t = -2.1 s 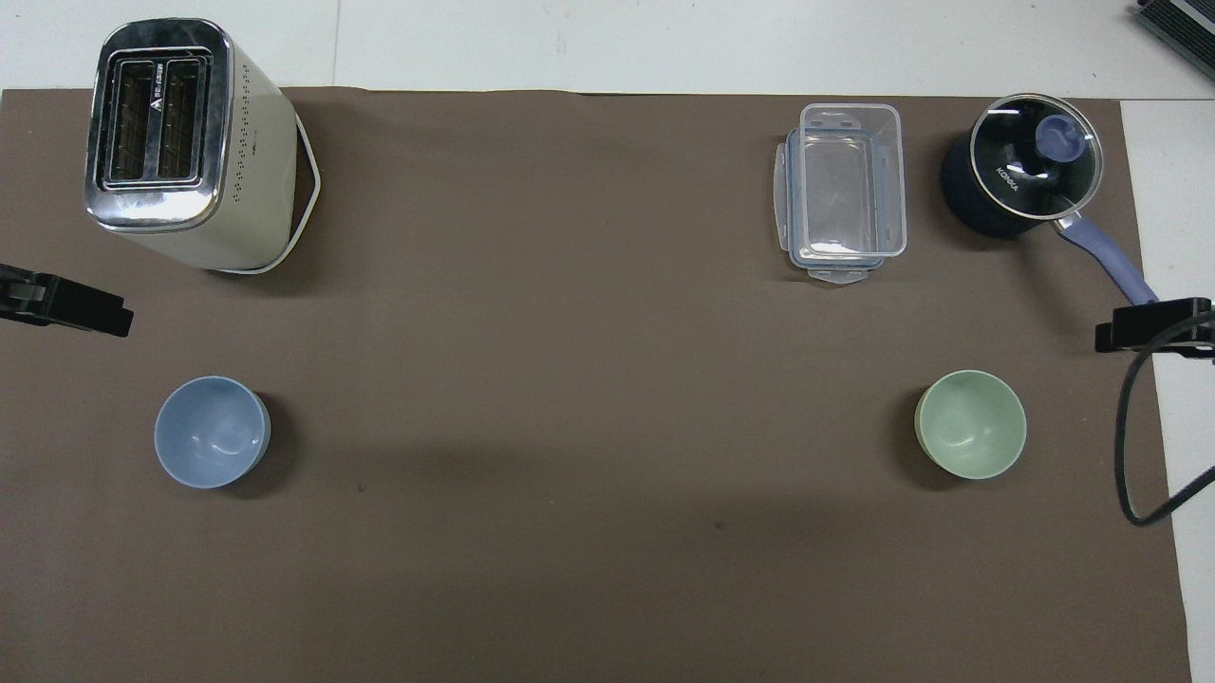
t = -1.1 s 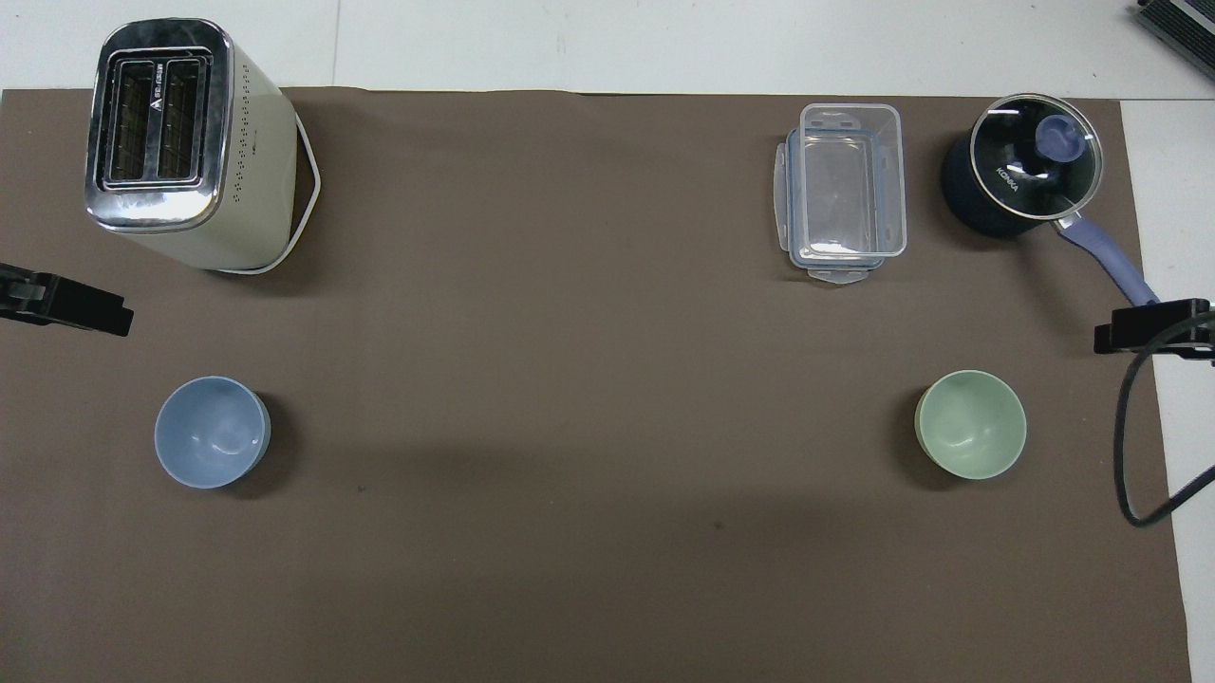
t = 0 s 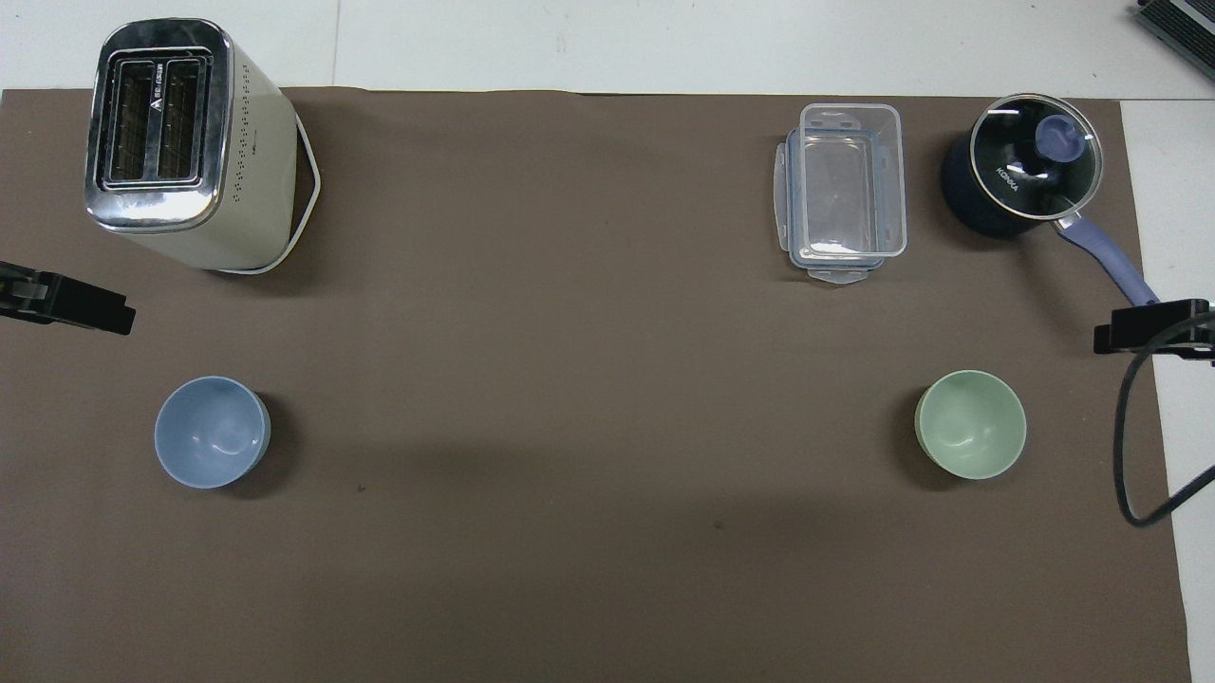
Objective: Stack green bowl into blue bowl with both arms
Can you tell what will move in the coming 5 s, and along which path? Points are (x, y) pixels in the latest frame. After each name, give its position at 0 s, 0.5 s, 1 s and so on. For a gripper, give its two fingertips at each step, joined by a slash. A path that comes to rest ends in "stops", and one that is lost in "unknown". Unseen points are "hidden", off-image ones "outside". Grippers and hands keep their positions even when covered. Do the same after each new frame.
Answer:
robot's left gripper: (119, 319)/(12, 302) (118, 319)/(11, 302) (118, 319)/(11, 302) (120, 319)/(13, 302) (120, 319)/(13, 302) (119, 319)/(12, 303) (120, 320)/(13, 304) (119, 309)/(14, 295) (118, 324)/(31, 316) (113, 344)/(41, 334) (119, 368)/(57, 356)

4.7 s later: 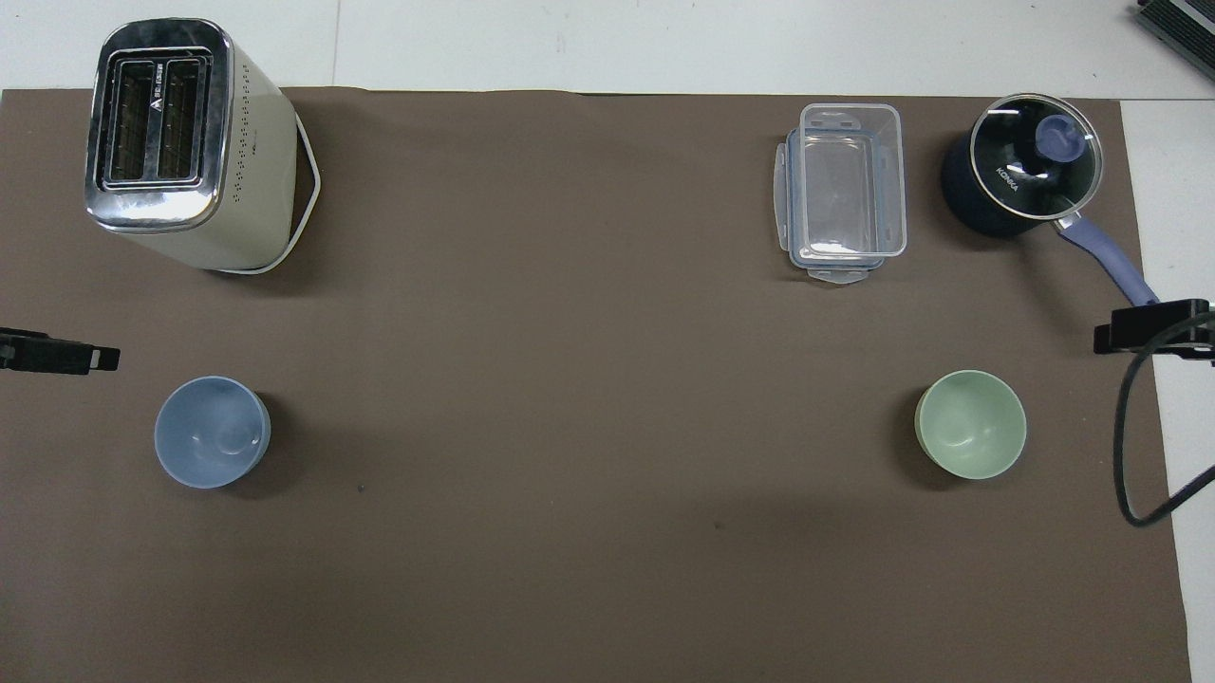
blue bowl: (213, 433) (213, 433) (213, 433) (213, 433) (213, 433) (213, 433) (209, 438) (207, 441) (219, 428) (290, 411) (419, 403)
robot's left gripper: (109, 355)/(40, 344) (124, 374)/(67, 361) (147, 395)/(95, 380) (160, 421)/(115, 407) (177, 433)/(137, 421) (175, 431)/(144, 421) (167, 427)/(159, 425) (164, 426)/(162, 426) (168, 409)/(166, 408) (242, 392)/(240, 391) (369, 384)/(366, 383)

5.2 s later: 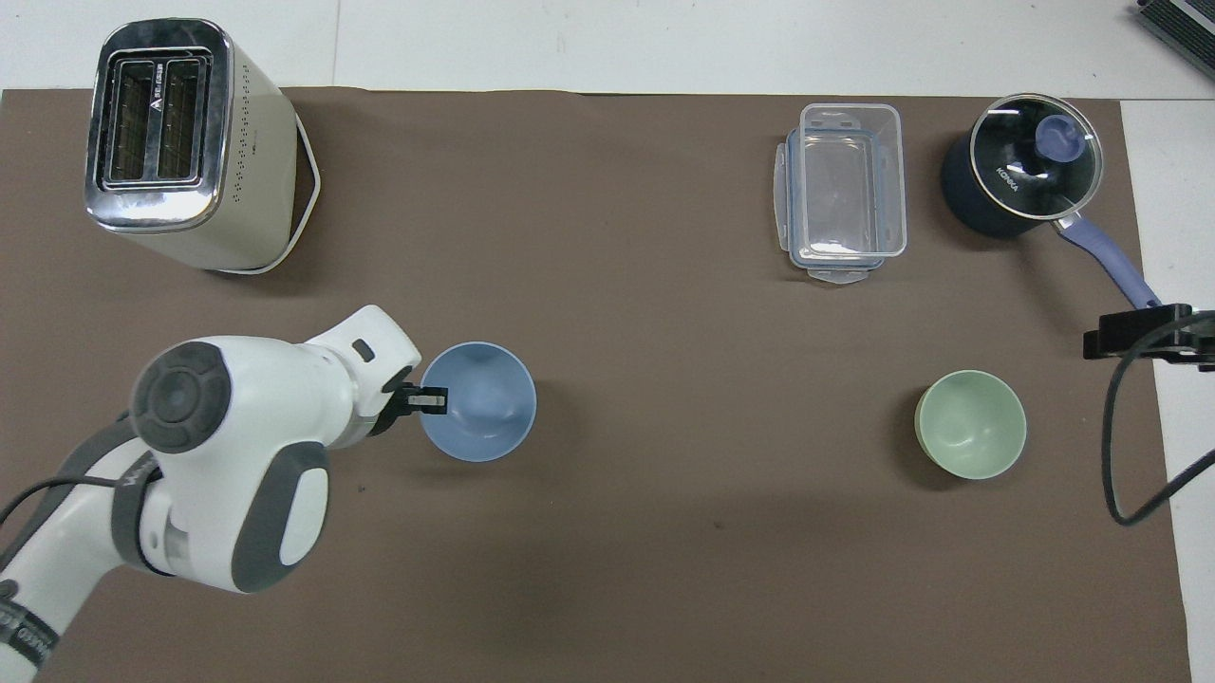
blue bowl: (477, 400) (581, 421) (593, 431) stops
green bowl: (970, 425) (970, 425) (970, 425) (970, 425) (970, 425) (968, 425) (979, 411) (967, 377) (800, 355) (652, 369) (611, 393)
robot's left gripper: (426, 393)/(423, 393) (530, 415)/(527, 415) (545, 426)/(542, 426) (557, 421)/(514, 421) (408, 380)/(329, 373) (231, 333)/(138, 315) (142, 297)/(36, 275) (147, 308)/(44, 286) (119, 322)/(13, 303) stops
robot's right gripper: (1202, 356)/(1093, 345) (1155, 355)/(1062, 354) (1096, 371)/(1019, 377) (1061, 386)/(991, 394) (1044, 400)/(982, 410) (1014, 409)/(996, 411) (1027, 400)/(1024, 400) (1016, 365)/(1012, 365) (860, 356)/(856, 356) (711, 377)/(707, 377) (668, 403)/(664, 402)

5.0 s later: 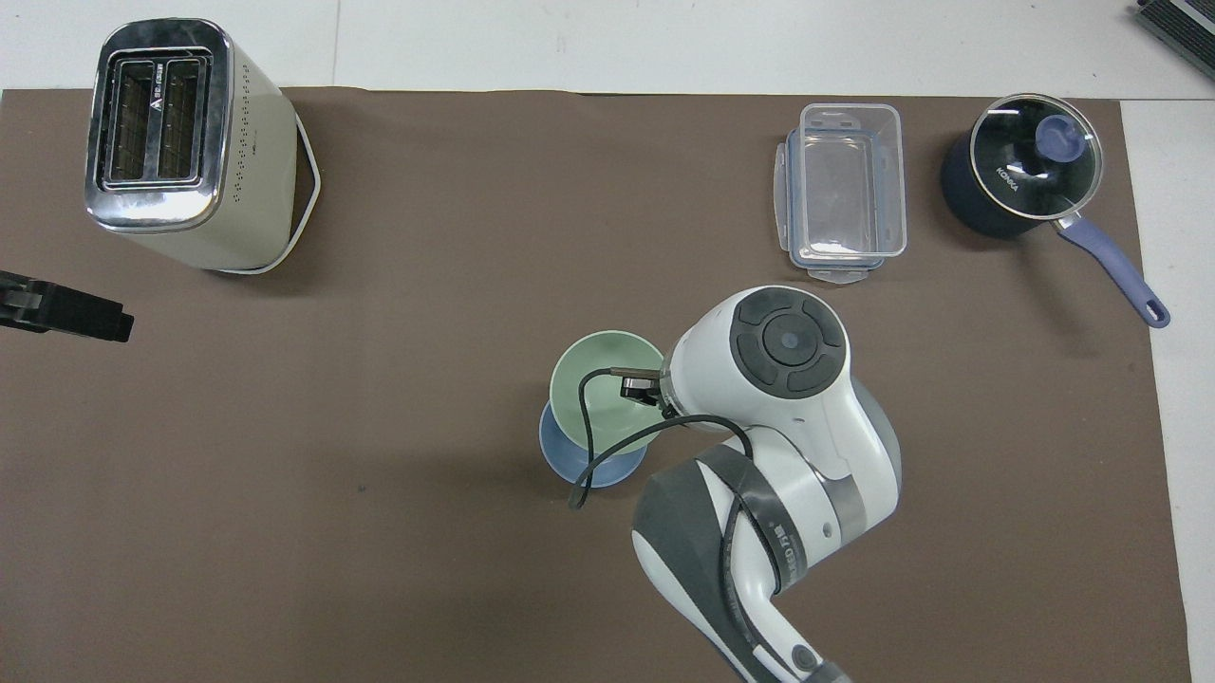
green bowl: (611, 393) (603, 410) (596, 421) (590, 423) (592, 426) stops
robot's right gripper: (669, 402)/(666, 401) (657, 422)/(653, 421) (652, 432)/(649, 431) (646, 430)/(642, 429) (647, 432)/(644, 432) (648, 438)/(644, 438) (646, 438)/(643, 438) (652, 439)/(638, 437) (670, 431)/(615, 425) (764, 363)/(688, 352) (883, 352)/(802, 340)

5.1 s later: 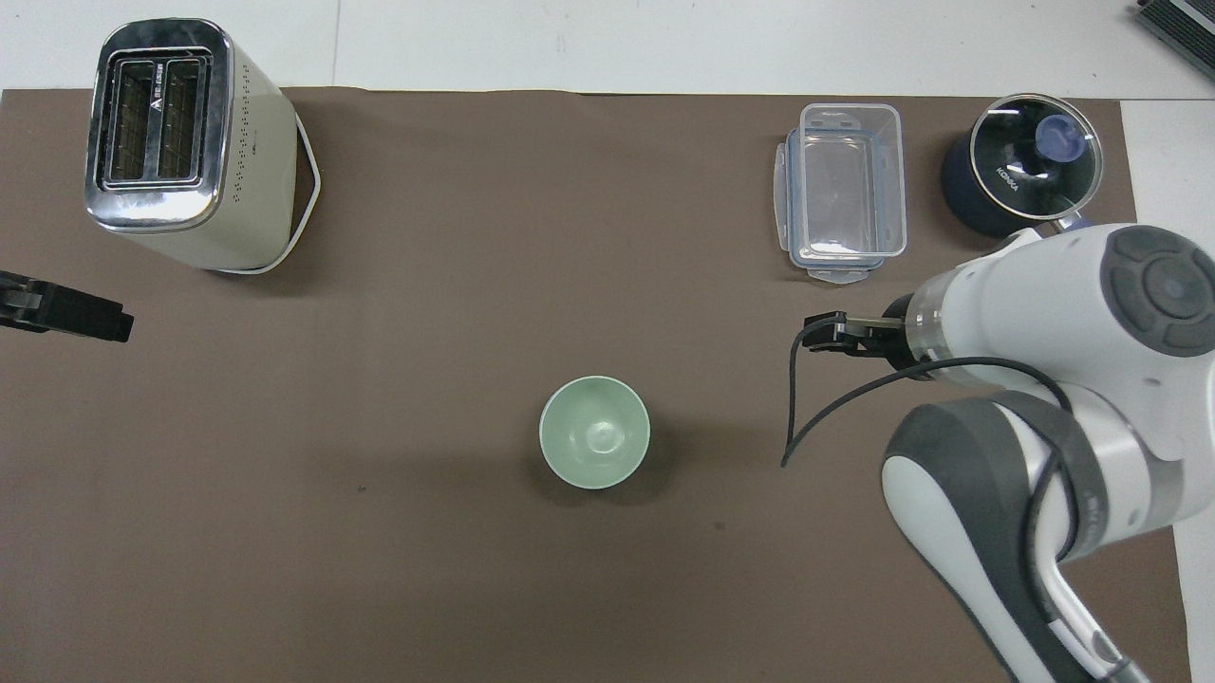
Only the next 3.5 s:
robot's right gripper: (898, 354)/(816, 342) (999, 370)/(916, 356) (1074, 361)/(987, 348) (1156, 335)/(1054, 321) (1191, 326)/(1079, 319) (1202, 332)/(1088, 331) (1213, 338)/(1100, 335) (1210, 351)/(1096, 348)

